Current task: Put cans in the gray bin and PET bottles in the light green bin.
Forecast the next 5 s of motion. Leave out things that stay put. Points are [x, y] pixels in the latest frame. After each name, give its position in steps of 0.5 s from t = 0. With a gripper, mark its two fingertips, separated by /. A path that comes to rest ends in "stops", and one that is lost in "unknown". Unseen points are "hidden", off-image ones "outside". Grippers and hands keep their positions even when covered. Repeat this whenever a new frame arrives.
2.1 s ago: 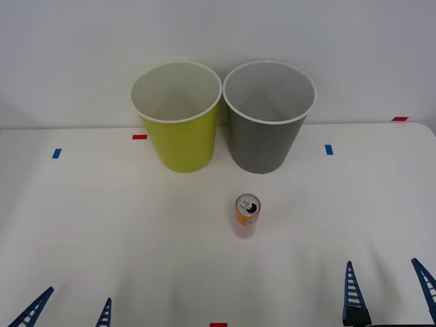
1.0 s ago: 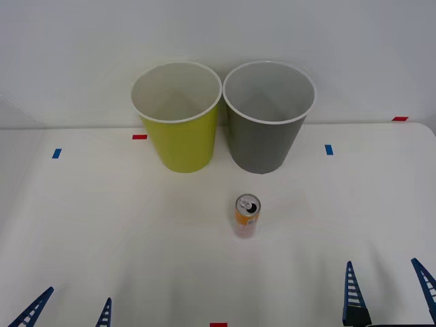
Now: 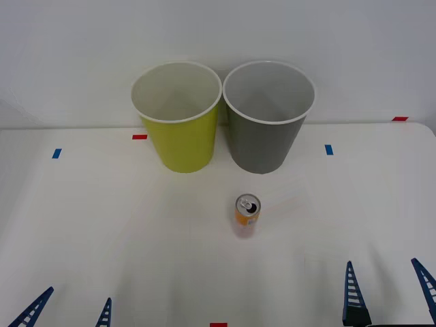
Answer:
orange and pink drink can: [247, 216] [247, 216] [247, 216] [247, 216] [247, 216] [247, 216] [247, 216] [247, 216] [247, 216] [248, 215] [254, 205]
robot's right gripper: [352, 263]/[411, 260] [352, 266]/[410, 263] [336, 268]/[393, 262] [294, 257]/[343, 242] [259, 244]/[304, 225] [240, 233]/[282, 214] [226, 223]/[267, 203] [221, 216]/[262, 197] [224, 209]/[251, 197] [236, 203]/[242, 201] [242, 190]/[246, 188]

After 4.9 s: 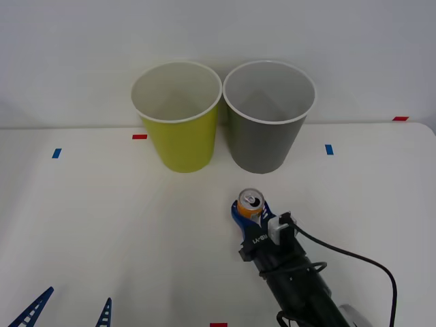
orange and pink drink can: [250, 212] [266, 188] [281, 164] [290, 136] [291, 103] [286, 67] [281, 36] [276, 37] [266, 73] hidden [274, 127]
robot's right gripper: [239, 196]/[243, 194] [256, 177]/[260, 175] [271, 147]/[276, 146] [279, 116]/[284, 115] [284, 81]/[289, 80] [284, 28]/[289, 28] [270, 11]/[275, 10] [266, 17]/[270, 16] [249, 17]/[282, 13] [250, 17]/[302, 10] [279, 76]/[333, 66]

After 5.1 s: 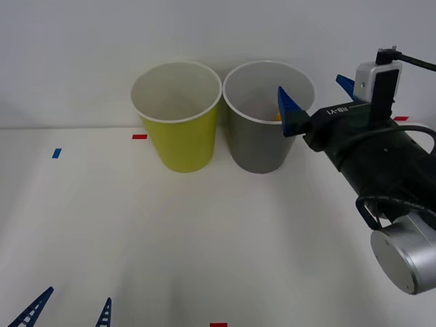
robot's right gripper: [281, 85]/[335, 74] [296, 139]/[352, 123] [305, 160]/[362, 143] [309, 172]/[364, 157] [325, 213]/[379, 202] [334, 232]/[388, 223] [347, 261]/[406, 254] [354, 277]/[415, 272] stops

